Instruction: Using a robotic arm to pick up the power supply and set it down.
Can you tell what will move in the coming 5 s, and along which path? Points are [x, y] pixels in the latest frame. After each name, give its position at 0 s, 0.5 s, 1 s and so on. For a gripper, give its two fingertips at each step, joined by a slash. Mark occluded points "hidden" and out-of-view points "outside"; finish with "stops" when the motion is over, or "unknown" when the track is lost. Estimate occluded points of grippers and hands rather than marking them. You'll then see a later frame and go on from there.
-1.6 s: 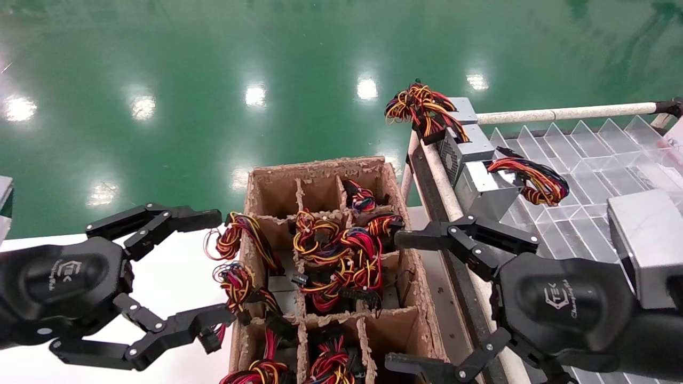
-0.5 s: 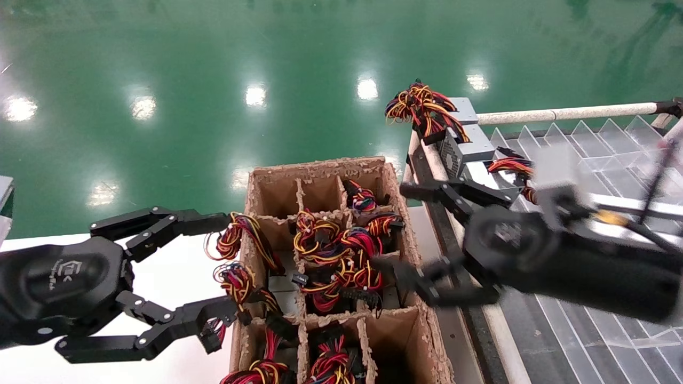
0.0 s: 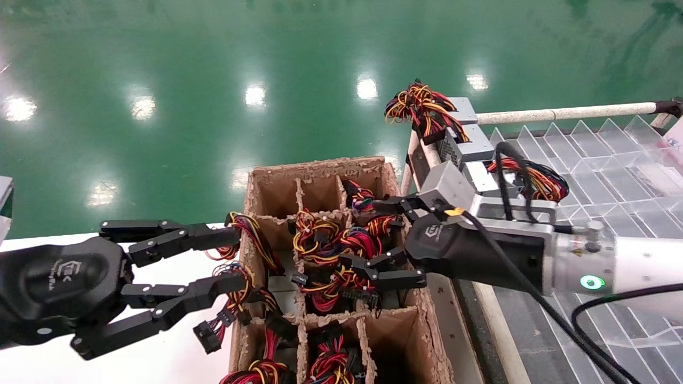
grey power supply with cables: [378, 292] [378, 292] [378, 292] [379, 290] [382, 279] [395, 241] [452, 223] [551, 252] [529, 243] [508, 235] [499, 231]
robot's left gripper: [238, 281]/[234, 229] [242, 262]/[240, 245] [242, 255]/[241, 251] stops
robot's right gripper: [356, 252]/[381, 210] [352, 244]/[374, 212] [358, 246]/[370, 227] [363, 241]/[367, 235] [367, 213]/[369, 208] [414, 119]/[417, 113] [548, 66]/[551, 58] [592, 126]/[595, 120] [548, 138]/[551, 134] [503, 145]/[506, 141] [500, 143]/[504, 138]

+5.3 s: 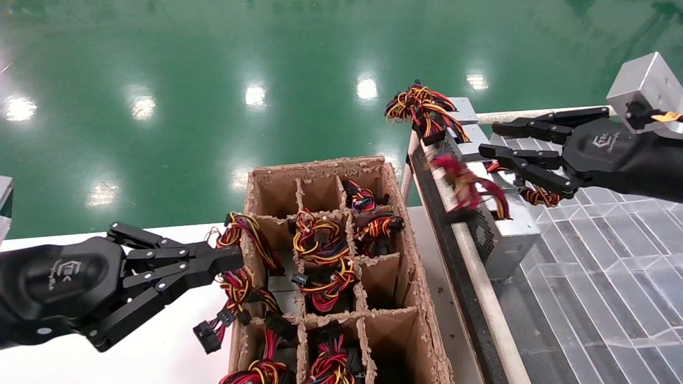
robot's left gripper: [242, 255]/[241, 251] [242, 255]/[241, 251] [242, 255]/[241, 251] [242, 263]/[240, 243] [237, 284]/[232, 227] [229, 302]/[222, 217] [226, 307]/[219, 214] stops
robot's right gripper: [497, 143]/[504, 133] [476, 158]/[491, 128] [451, 204]/[470, 154] [430, 251]/[446, 187] [414, 306]/[423, 226] [407, 357]/[411, 258] [407, 356]/[411, 258] [408, 352]/[412, 256] stops

